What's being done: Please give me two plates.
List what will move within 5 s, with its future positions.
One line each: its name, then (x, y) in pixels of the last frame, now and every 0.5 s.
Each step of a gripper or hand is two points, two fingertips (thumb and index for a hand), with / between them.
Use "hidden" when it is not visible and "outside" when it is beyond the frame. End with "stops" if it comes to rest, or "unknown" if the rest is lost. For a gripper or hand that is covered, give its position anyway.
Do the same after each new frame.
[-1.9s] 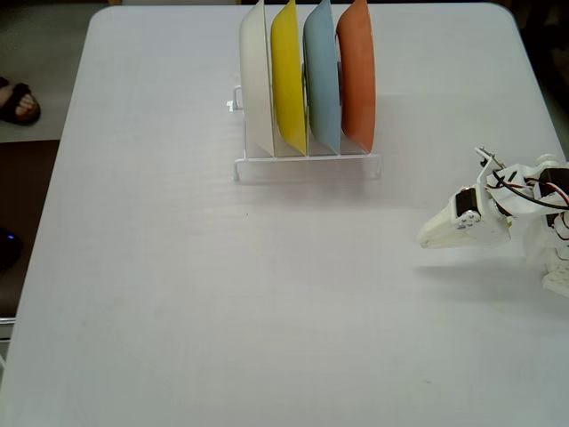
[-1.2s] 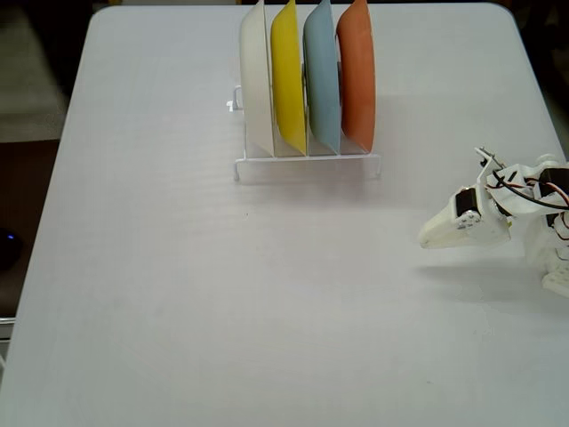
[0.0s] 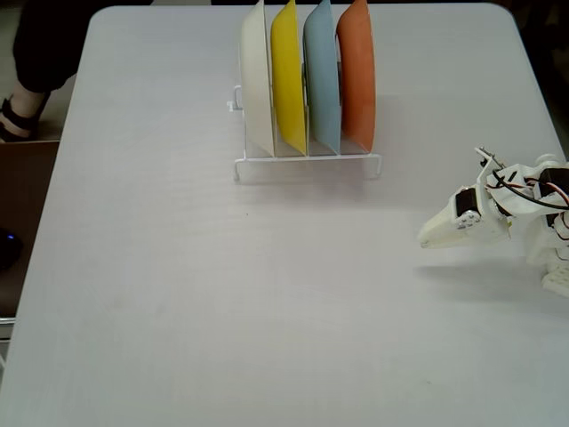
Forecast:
orange plate: (357, 75) (357, 75) (357, 75) (357, 75) (357, 75) (357, 75) (357, 75) (357, 75) (358, 75) (369, 62) (387, 42)
gripper: (419, 237)/(419, 237) (419, 237)/(419, 237) (419, 237)/(419, 237) (419, 237)/(419, 237) (416, 234)/(416, 234) (418, 164)/(418, 164) (425, 81)/(417, 71) (407, 49)/(382, 35) (383, 39)/(357, 28) (380, 22)/(379, 21) outside

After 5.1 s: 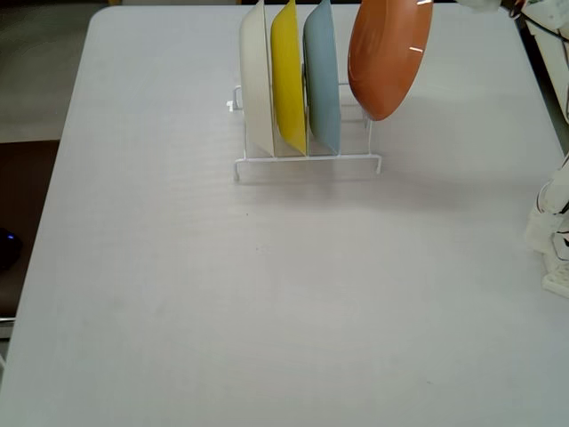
orange plate: (390, 37) (413, 77) (436, 117) (432, 136) (386, 126) (341, 115) (326, 116) (317, 121) (303, 132) (254, 155) (191, 174)
human hand on the right: outside outside outside outside outside outside outside (240, 220)/(256, 206) (233, 186)/(248, 213) (181, 209)/(199, 239) (118, 234)/(138, 264)
gripper: outside outside outside (460, 41)/(460, 40) (431, 19)/(432, 18) (416, 22)/(417, 22) (410, 25)/(411, 24) (398, 38)/(399, 37) (383, 48)/(392, 41) (404, 47)/(430, 15) (417, 18)/(417, 17)

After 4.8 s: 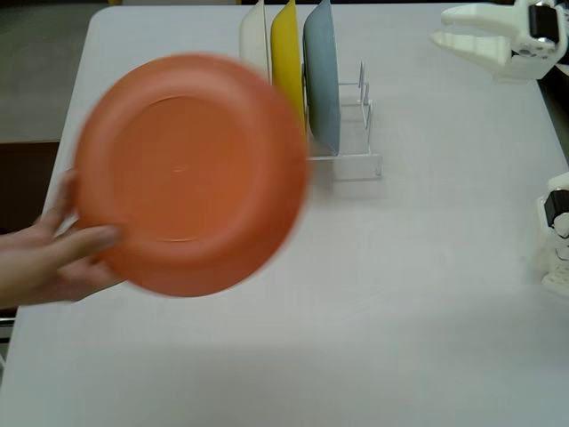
blue plate: (323, 77) (323, 77) (323, 77) (325, 76) (329, 56) (351, 35) (390, 43) (380, 80) (325, 90) (263, 92) (246, 93)
gripper: (429, 29)/(436, 18) (386, 26)/(381, 9) (350, 33)/(330, 7) (330, 29)/(321, 18) (334, 8)/(334, 7) outside outside outside outside (336, 2)/(337, 1) (333, 1)/(334, 0)

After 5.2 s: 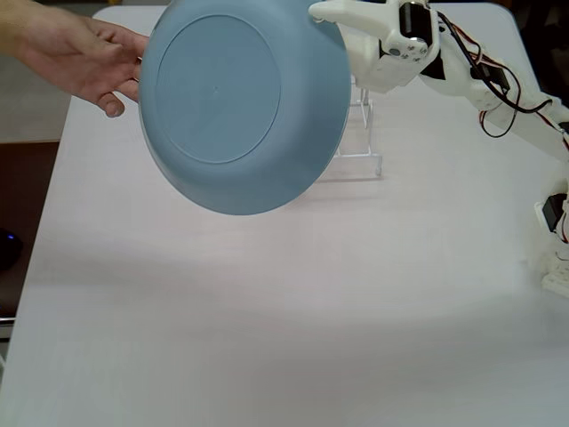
blue plate: (244, 93) (243, 93) (234, 97) (226, 101) (65, 202) hidden hidden hidden hidden hidden hidden
human hand on the left: (122, 51)/(162, 53) (142, 68)/(160, 59) (136, 69)/(154, 60) (130, 70)/(148, 61) outside outside outside outside outside outside outside
gripper: (328, 5)/(329, 4) (327, 5)/(328, 4) (303, 60)/(322, 5) (369, 103)/(370, 44) (397, 157)/(396, 152) (414, 198)/(414, 198) (410, 221)/(410, 221) (410, 226)/(410, 226) (416, 236)/(416, 236) (418, 238)/(418, 238) (420, 240)/(420, 239)

